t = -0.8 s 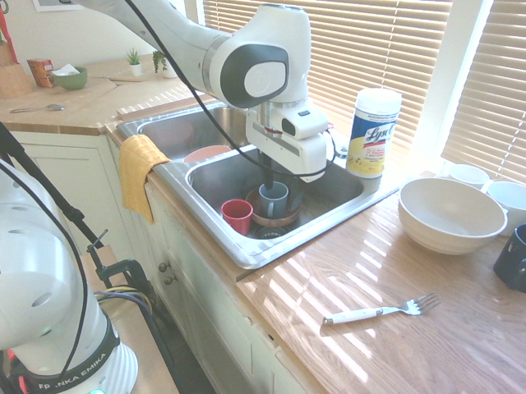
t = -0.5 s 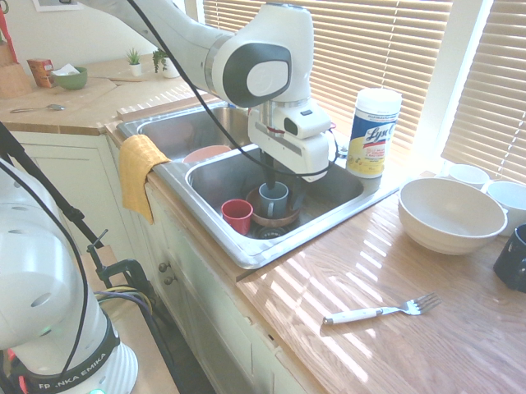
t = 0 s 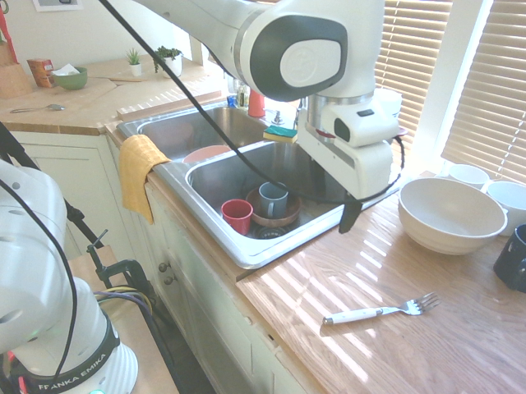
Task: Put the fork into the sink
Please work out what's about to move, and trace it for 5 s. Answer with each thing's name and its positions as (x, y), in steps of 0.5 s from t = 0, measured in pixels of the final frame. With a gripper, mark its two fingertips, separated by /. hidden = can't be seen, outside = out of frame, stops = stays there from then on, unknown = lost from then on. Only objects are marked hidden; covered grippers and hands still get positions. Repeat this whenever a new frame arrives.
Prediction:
white-handled fork: (381, 311) (381, 311) (381, 311) (381, 311) (381, 311) (381, 308) (371, 237) (350, 151) (313, 157) (305, 195) (293, 210)
gripper: (352, 236)/(329, 208) (375, 310)/(353, 269) (370, 333)/(343, 293) (368, 330)/(341, 291) (366, 326)/(349, 301) (363, 320)/(354, 305) (391, 275)/(390, 274) (344, 153)/(343, 153) (304, 161)/(304, 160) (295, 201)/(295, 200) (283, 214)/(282, 214)

